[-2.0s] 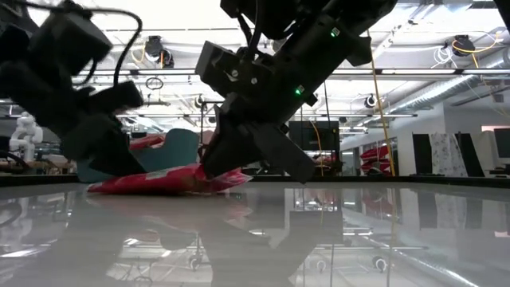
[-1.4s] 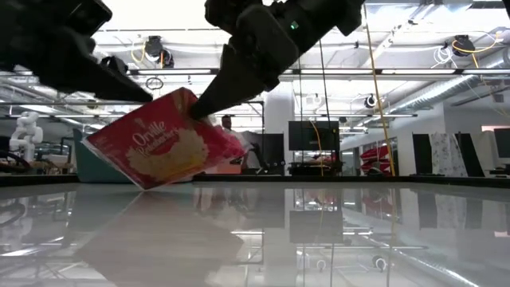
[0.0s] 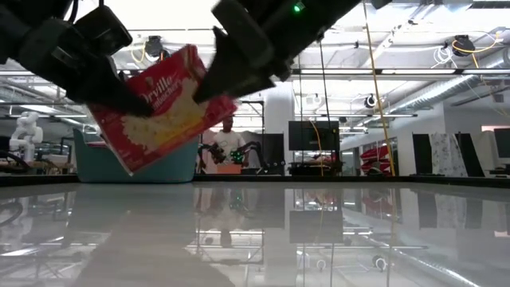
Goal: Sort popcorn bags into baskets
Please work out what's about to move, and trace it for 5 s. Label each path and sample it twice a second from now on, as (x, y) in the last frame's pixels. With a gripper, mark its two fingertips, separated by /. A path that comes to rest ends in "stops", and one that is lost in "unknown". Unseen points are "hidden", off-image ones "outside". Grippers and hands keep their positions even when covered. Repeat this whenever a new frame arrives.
red popcorn bag: (162, 110) (151, 96) (157, 96) (164, 101) (168, 95) (139, 86) (116, 100) (131, 122) (143, 114) (153, 108) (139, 125)
robot's left gripper: (153, 111)/(151, 110) (148, 100)/(144, 98) (150, 100)/(144, 96) (138, 118)/(127, 111) (135, 106)/(132, 104) (111, 48)/(109, 47) (89, 99)/(87, 100) (115, 106)/(114, 107) (129, 77)/(129, 78) (132, 94)/(132, 94) (122, 111)/(121, 111)
robot's right gripper: (198, 99)/(220, 101) (193, 96)/(203, 101) (201, 91)/(202, 91) (207, 92)/(208, 92) (222, 98)/(227, 103) (243, 126)/(254, 129) (242, 127)/(251, 130) (243, 126)/(252, 130) stops

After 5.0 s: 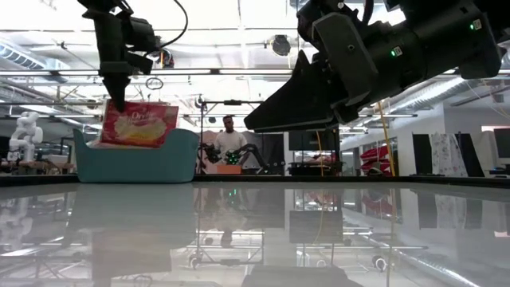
red popcorn bag: (139, 125) (113, 147) (70, 183) (76, 183) (103, 183) (136, 183) (139, 180) (144, 178) (164, 144) (197, 75) (205, 47)
robot's left gripper: (122, 111)/(121, 111) (121, 119)/(123, 121) (129, 119)/(132, 119) (73, 150)/(80, 150) (124, 182)/(129, 177) (144, 158)/(146, 155) (133, 188)/(135, 187) (139, 185)/(140, 184) (149, 111)/(149, 106) (156, 62)/(146, 41) (170, 63)/(156, 35)
robot's right gripper: (246, 123)/(254, 128) (246, 124)/(254, 128) (246, 124)/(254, 128) (246, 123)/(254, 127) (225, 98)/(236, 107) (223, 137)/(235, 148) (190, 158)/(204, 174) (175, 162)/(185, 174) (191, 132)/(192, 132) (225, 26)/(226, 27) (241, 27)/(241, 27)

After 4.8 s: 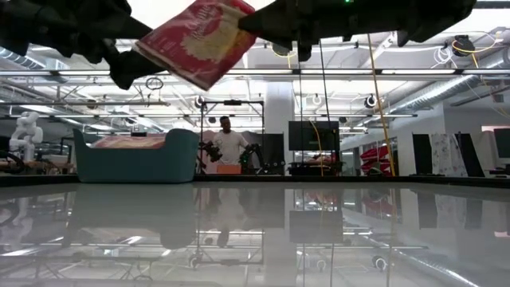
red popcorn bag: (201, 40) (212, 57) (213, 45) (213, 36) (200, 45) (164, 69) (163, 117) (163, 113) (158, 126) (150, 140) (150, 140)
robot's left gripper: (168, 63)/(152, 31) (168, 57)/(157, 35) (174, 66)/(168, 47) (188, 47)/(185, 37) (172, 48)/(171, 45) (143, 59)/(144, 58) (148, 109)/(148, 109) (147, 95)/(147, 95) (142, 115)/(142, 115) (139, 115)/(142, 118) (142, 98)/(144, 97)
robot's right gripper: (240, 24)/(240, 25) (245, 37)/(245, 37) (246, 29)/(247, 29) (247, 21)/(247, 22) (247, 46)/(254, 51) (257, 78)/(264, 81) (265, 72)/(269, 80) (266, 72)/(270, 80) (265, 70)/(270, 79) stops

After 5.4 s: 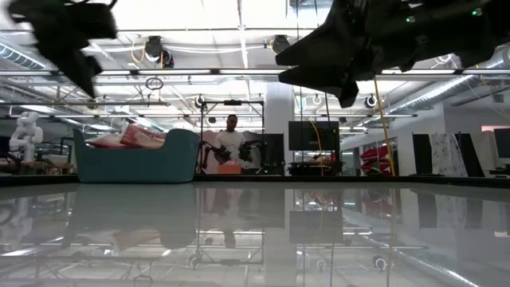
red popcorn bag: hidden hidden hidden (51, 200) (127, 195) (125, 195) (124, 195) (130, 193) (145, 177) (158, 146) (169, 122)
robot's left gripper: (99, 97)/(93, 91) outside outside (144, 162)/(143, 162) (122, 124)/(122, 124) (113, 180)/(113, 180) (127, 189)/(126, 189) (132, 188)/(131, 188) (150, 120)/(148, 119) (131, 55)/(105, 39) (148, 54)/(125, 49)
robot's right gripper: (276, 60)/(278, 76) (294, 54)/(298, 73) (294, 52)/(298, 72) (295, 60)/(300, 78) (292, 96)/(295, 111) (190, 142)/(199, 141) (175, 201)/(183, 173) (172, 199)/(180, 186) (174, 170)/(174, 170) (186, 93)/(186, 93) (195, 78)/(195, 78)

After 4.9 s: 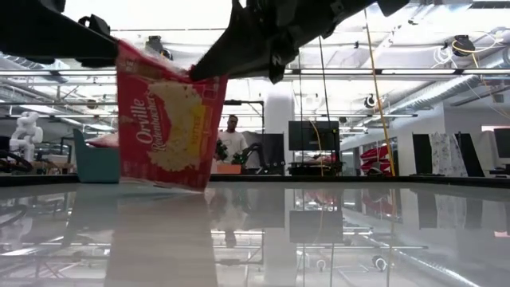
red popcorn bag: (168, 121) (175, 127) (176, 126) (171, 120) (161, 114) (159, 122) (159, 123) (164, 116) (196, 99) (204, 65) (205, 27)
robot's left gripper: (143, 57)/(116, 48) (142, 76)/(116, 73) (158, 130)/(151, 137) (154, 131)/(152, 131) (142, 117)/(141, 117) (144, 128)/(143, 128) (142, 129)/(141, 129) (147, 125)/(145, 125) (152, 103)/(149, 97) (148, 73)/(143, 62) (161, 28)/(158, 14)
robot's right gripper: (193, 74)/(193, 74) (195, 86)/(195, 86) (192, 84)/(192, 84) (207, 55)/(211, 60) (195, 18)/(212, 35) (171, 59)/(184, 71) (169, 77)/(181, 82) (169, 96)/(169, 96) (213, 80)/(213, 81) (229, 46)/(230, 47) (237, 5)/(237, 6)

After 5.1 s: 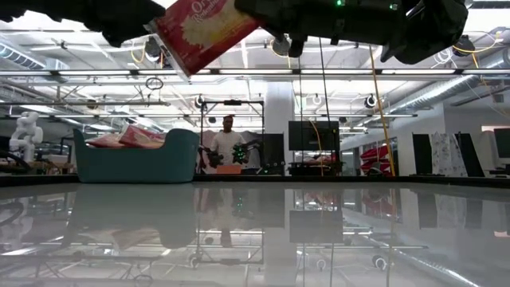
red popcorn bag: (206, 20) (196, 21) (187, 22) (178, 44) (168, 81) (158, 118) (153, 132) stops
robot's left gripper: (167, 25)/(163, 11) (175, 8)/(175, 6) (159, 11)/(158, 10) (142, 21)/(142, 21) (146, 71)/(147, 71) (143, 105)/(145, 104) (142, 115)/(146, 113) (146, 90)/(152, 87) (128, 27)/(127, 23) (125, 46)/(124, 46) (127, 64)/(127, 64)
robot's right gripper: (237, 5)/(237, 6) outside (240, 53)/(247, 58) (241, 73)/(251, 78) (242, 66)/(251, 73) (244, 65)/(252, 73) (244, 65)/(252, 73) (244, 65)/(252, 73) (241, 53)/(242, 55) (257, 37)/(257, 37) (321, 46)/(321, 46)

